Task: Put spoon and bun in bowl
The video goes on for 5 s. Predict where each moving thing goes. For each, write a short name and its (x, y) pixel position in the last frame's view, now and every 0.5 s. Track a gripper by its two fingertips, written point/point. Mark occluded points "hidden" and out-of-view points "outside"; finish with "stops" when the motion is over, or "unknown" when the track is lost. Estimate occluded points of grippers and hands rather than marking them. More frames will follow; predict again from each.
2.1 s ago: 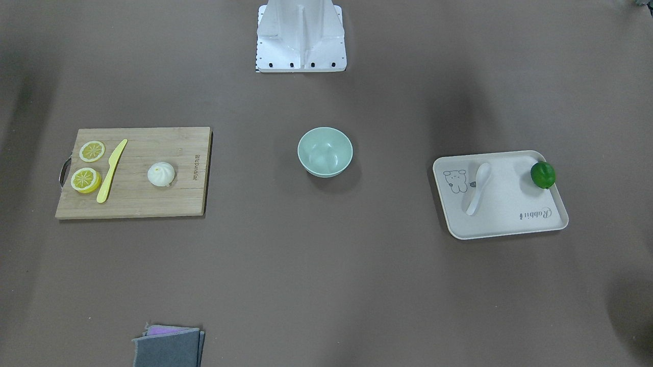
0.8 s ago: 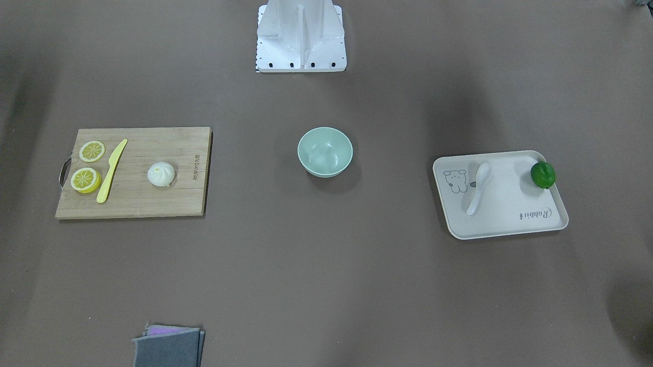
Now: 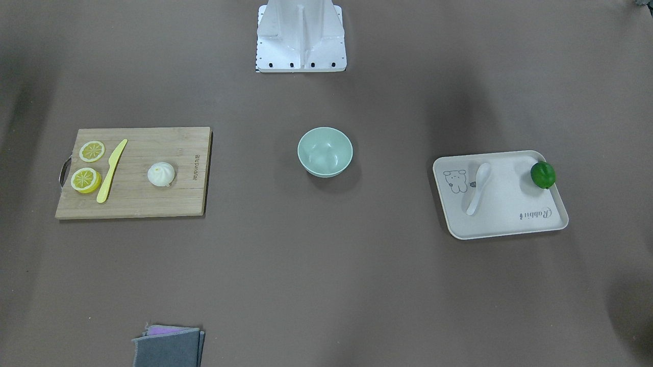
robot's left gripper: outside outside outside outside outside outside/(631, 136) (604, 173)/(564, 160) (546, 192)/(510, 175) (506, 203)/(473, 185) (500, 207)/(470, 191) (488, 203)/(470, 193)
robot's right gripper: outside outside outside outside outside outside outside (107, 151)/(66, 159) (146, 153)/(108, 161) (163, 167)/(127, 174) (168, 171)/(131, 178)

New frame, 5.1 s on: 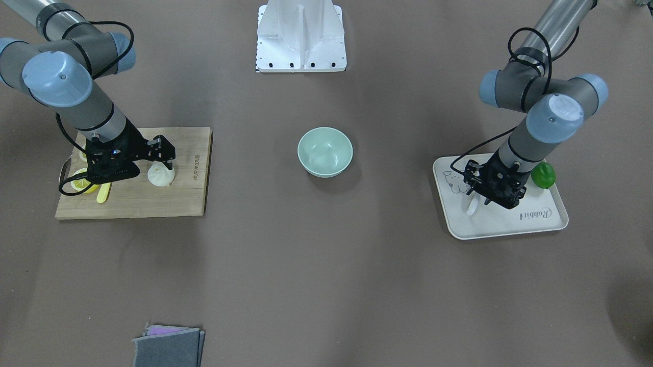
white spoon: (479, 188) (452, 185) (426, 183) (392, 175) (358, 164) (337, 159) (324, 157) (322, 160) stops
white bun: (161, 174) (161, 174) (161, 174) (161, 174) (165, 175) (176, 176) (201, 171) (248, 157) (295, 143) (314, 145) (327, 151)
robot's left gripper: (487, 203)/(469, 193) (476, 198)/(471, 195) (450, 195)/(445, 192) (388, 183)/(382, 180) (357, 168)/(351, 166) (333, 162)/(327, 159) (322, 164)/(317, 162) (355, 184)/(329, 173) (450, 204)/(414, 184) (474, 204)/(439, 184) (484, 198)/(449, 180)
robot's right gripper: (168, 171)/(132, 178) (169, 172)/(133, 179) (172, 174)/(135, 181) (173, 175)/(142, 182) (165, 177)/(155, 179) (174, 178)/(169, 179) (201, 177)/(196, 178) (241, 165)/(237, 166) (294, 146)/(290, 146) (326, 148)/(319, 149) (322, 145)/(290, 150)

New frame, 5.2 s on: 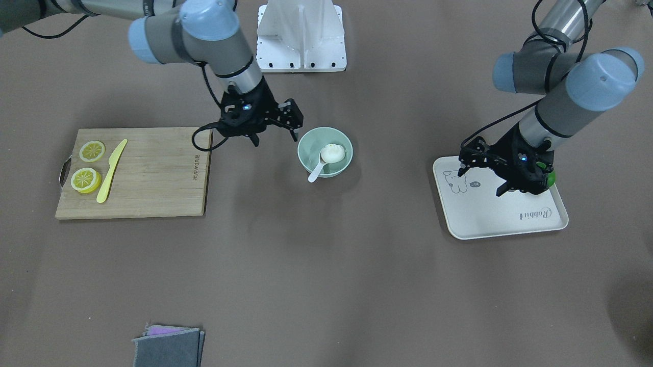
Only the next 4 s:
robot's left gripper: (496, 194)/(461, 176) (553, 175)/(515, 162) (625, 141)/(583, 132) outside/(652, 100) outside outside outside stops
robot's right gripper: (297, 143)/(261, 148) (182, 162)/(142, 169) (23, 173)/outside outside outside outside outside outside outside

